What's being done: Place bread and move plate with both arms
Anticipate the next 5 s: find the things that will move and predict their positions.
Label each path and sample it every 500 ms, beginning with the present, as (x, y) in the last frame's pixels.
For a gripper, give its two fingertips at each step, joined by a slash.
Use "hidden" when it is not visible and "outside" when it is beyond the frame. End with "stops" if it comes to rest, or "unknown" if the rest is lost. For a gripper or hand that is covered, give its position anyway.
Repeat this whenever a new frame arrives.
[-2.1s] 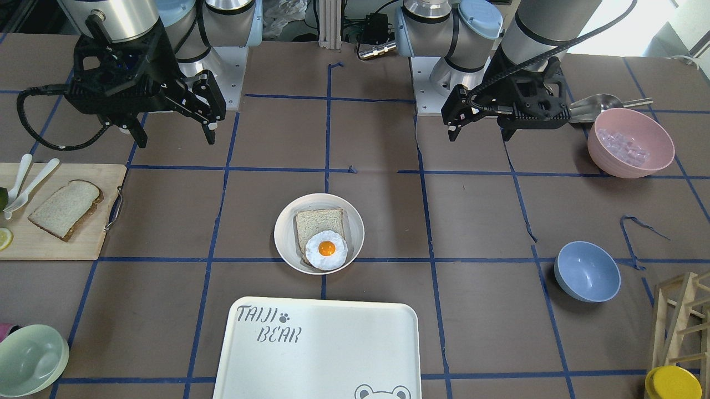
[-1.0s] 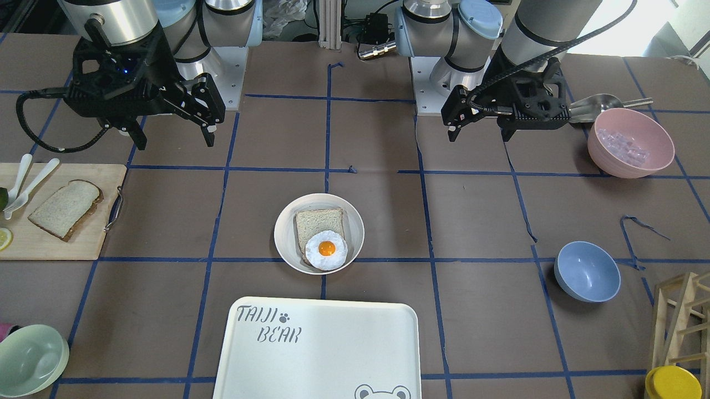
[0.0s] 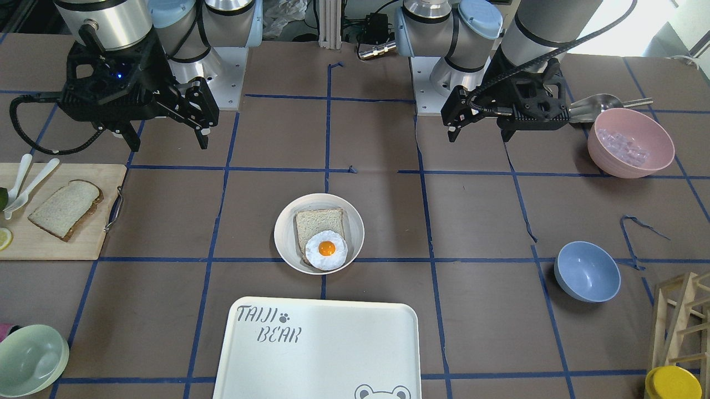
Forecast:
brown-crusted bread slice: (67, 208) (67, 208) (67, 208) (67, 208) (67, 208) (67, 208) (67, 208) (67, 208) (56, 210) (45, 212) (81, 215)
robot's right gripper: (203, 145)/(141, 147) (193, 149)/(131, 149) (160, 176)/(107, 170) (123, 199)/(79, 188) (110, 213)/(72, 201) (104, 212)/(72, 201) (101, 210)/(70, 199) (93, 207)/(79, 203) (79, 201)/(73, 199) (65, 195)/(60, 193) (52, 198)/(45, 196)

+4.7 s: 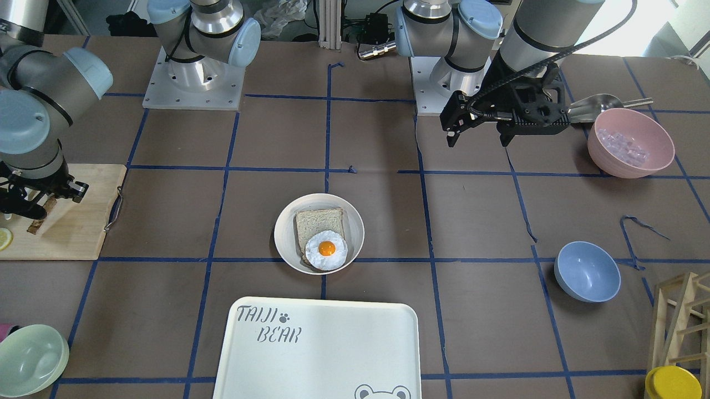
brown-crusted bread slice: (41, 213) (103, 217) (164, 221) (222, 223) (279, 224) (311, 227) (313, 233) (318, 233) (323, 233) stops
robot's left gripper: (499, 145)/(451, 144) (499, 145)/(452, 145) (499, 146)/(452, 146) (499, 146)/(452, 146) (499, 146)/(452, 146) (499, 146)/(452, 145) (499, 146)/(452, 145) (499, 146)/(452, 146) (500, 146)/(452, 145) (498, 148)/(451, 148) (492, 162)/(446, 165)
robot's right gripper: (60, 196)/(54, 194) (58, 198)/(51, 197) (148, 195)/(141, 194) (277, 192)/(271, 191) (316, 199)/(310, 199) (320, 207)/(315, 206) (322, 212)/(317, 212) (333, 209)/(318, 209) (340, 205)/(306, 206) (298, 203)/(252, 207) (248, 166)/(189, 168)

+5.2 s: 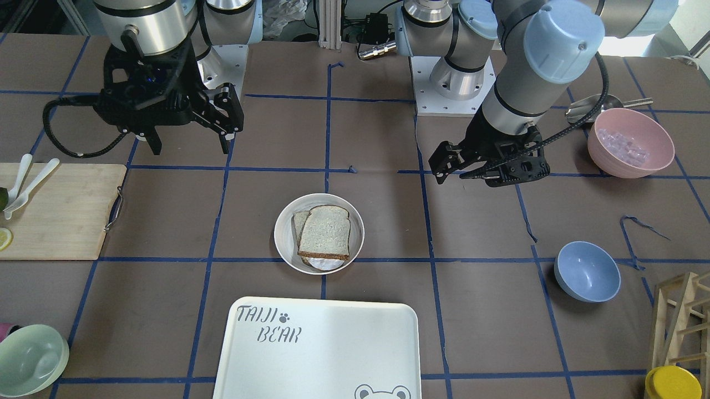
brown-crusted bread slice: (325, 233) (325, 233) (325, 233) (325, 233) (323, 232) (322, 232) (321, 235) (320, 241) (318, 250) (314, 294) (309, 339)
round white plate: (318, 233) (318, 233) (318, 233) (318, 233) (318, 233) (318, 233) (318, 237) (318, 243) (318, 252) (316, 295) (313, 339)
pale bread slice: (318, 235) (318, 235) (318, 235) (318, 235) (318, 235) (318, 235) (318, 239) (318, 245) (317, 254) (315, 298) (312, 341)
fried egg: (326, 249) (326, 249) (326, 249) (326, 249) (326, 249) (326, 249) (326, 254) (326, 262) (326, 272) (323, 318) (319, 364)
robot's left gripper: (482, 175)/(439, 180) (451, 198)/(411, 204) (425, 211)/(387, 215) (397, 229)/(366, 230) (378, 235)/(352, 235) (369, 234)/(346, 233) (358, 235)/(356, 235) (358, 237)/(356, 237) (363, 244)/(361, 244) (365, 288)/(363, 288) (363, 343)/(361, 342)
robot's right gripper: (226, 150)/(163, 151) (211, 141)/(146, 148) (192, 136)/(127, 141) (190, 129)/(127, 134) stops

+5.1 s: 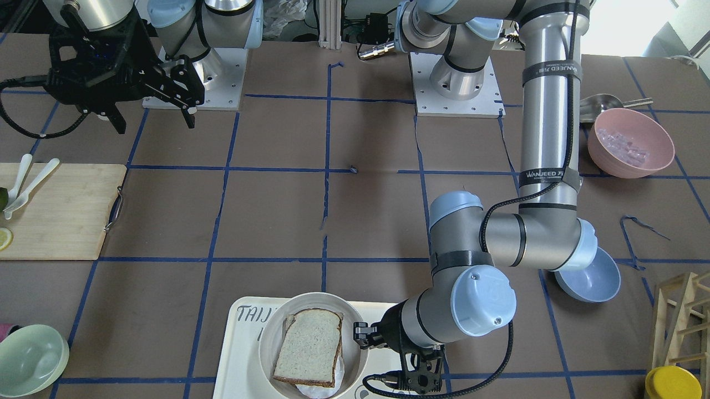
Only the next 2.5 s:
robot's left gripper: (363, 348)/(361, 348) (362, 354)/(359, 353) (401, 343)/(363, 339) (461, 284)/(411, 281) (506, 185)/(454, 182) (504, 147)/(453, 144)

